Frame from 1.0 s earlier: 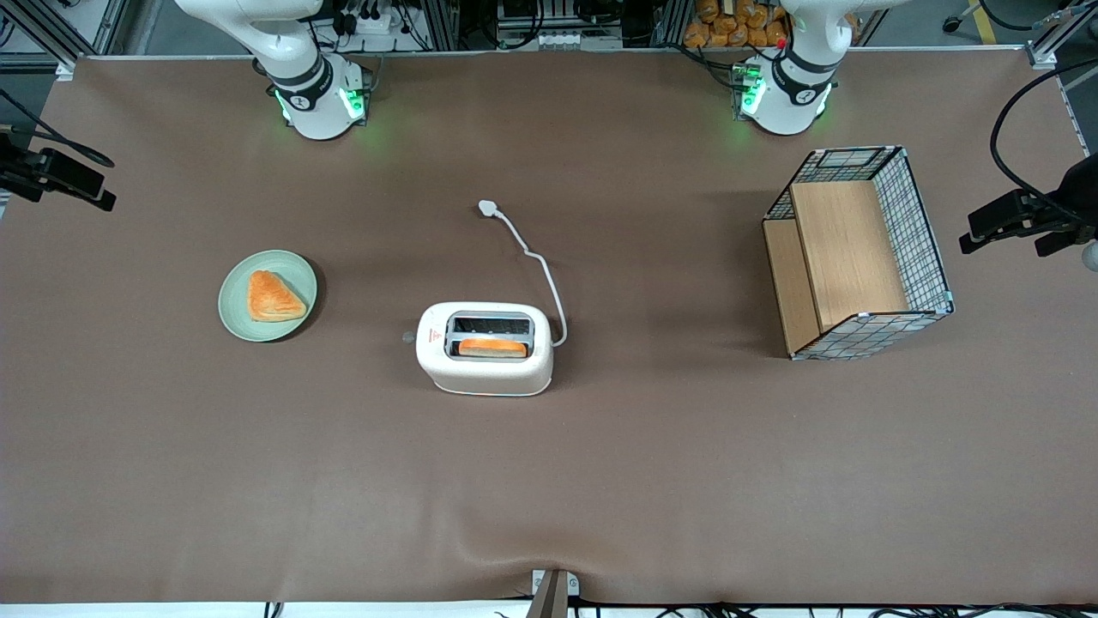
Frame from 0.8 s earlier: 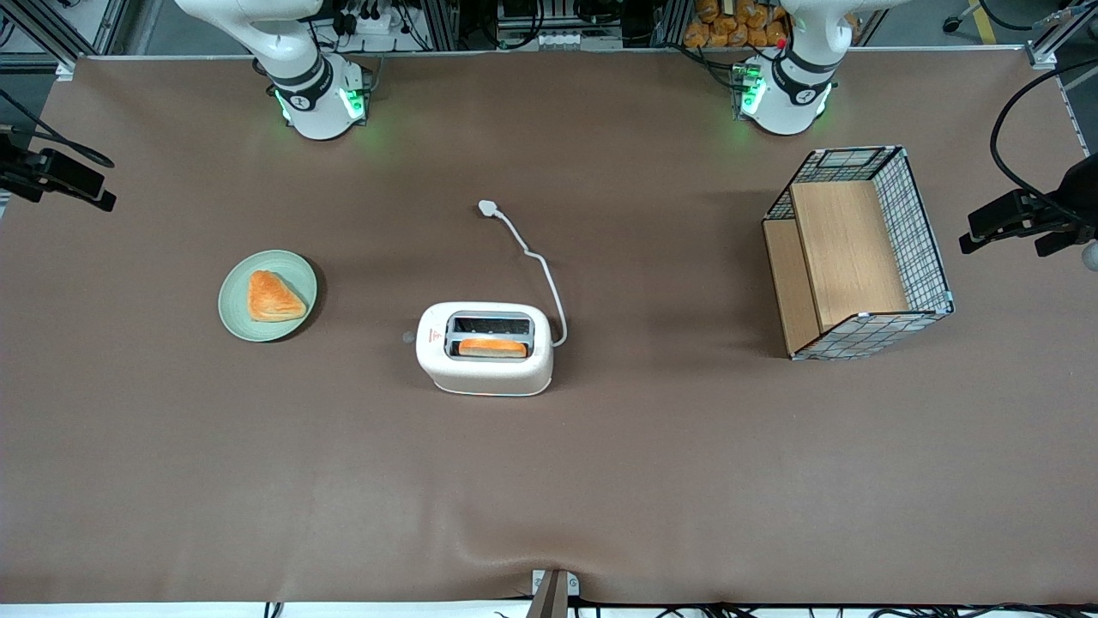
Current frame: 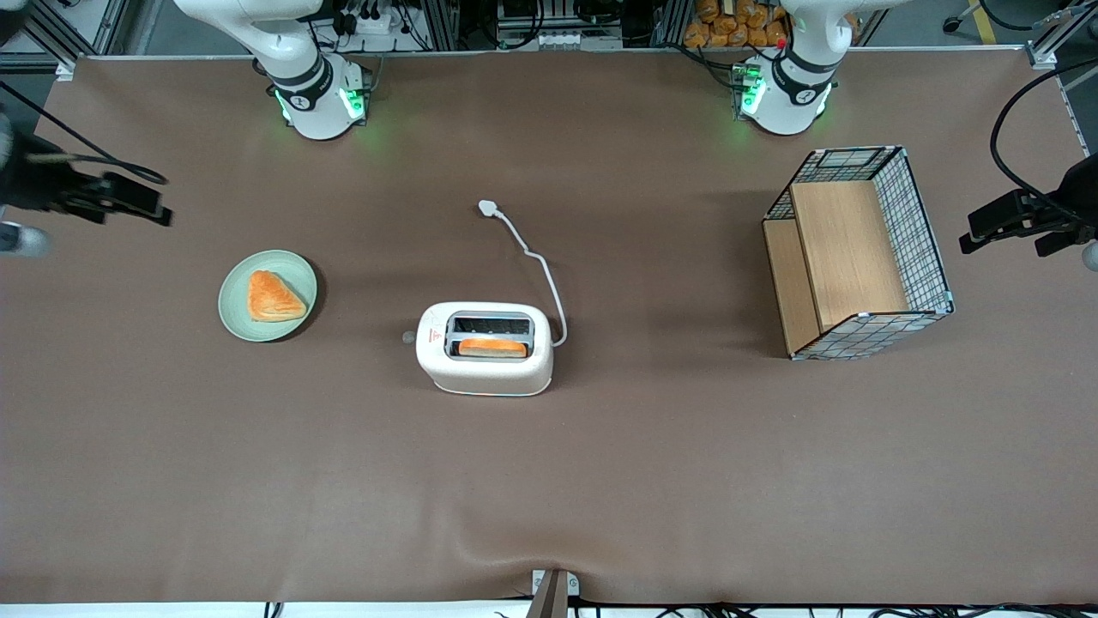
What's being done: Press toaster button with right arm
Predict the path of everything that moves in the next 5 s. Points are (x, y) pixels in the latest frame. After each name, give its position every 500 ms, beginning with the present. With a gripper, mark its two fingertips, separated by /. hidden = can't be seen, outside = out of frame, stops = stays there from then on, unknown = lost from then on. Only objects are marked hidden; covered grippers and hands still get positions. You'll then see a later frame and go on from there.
gripper: (114, 219)/(174, 220) (219, 256)/(273, 251) (272, 280)/(318, 277) (334, 308)/(355, 307) (380, 328)/(380, 328) (405, 330)/(405, 330) (411, 332)/(411, 332) (413, 334)/(413, 334) stops

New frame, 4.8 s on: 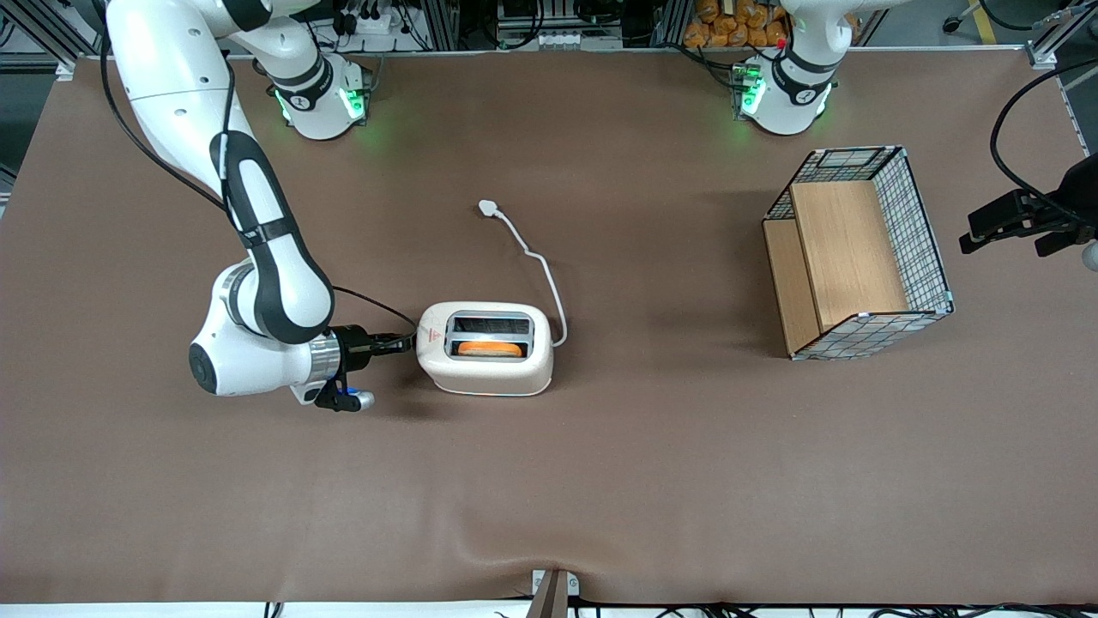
gripper: (419, 338)/(419, 338) (419, 338)/(419, 338) (418, 337)/(418, 337) (382, 340)/(384, 340) (293, 343)/(326, 336) (177, 323)/(230, 313) (91, 281)/(152, 275) (85, 247)/(143, 245) (74, 227)/(136, 229) (65, 210)/(128, 216) (61, 215)/(125, 221)

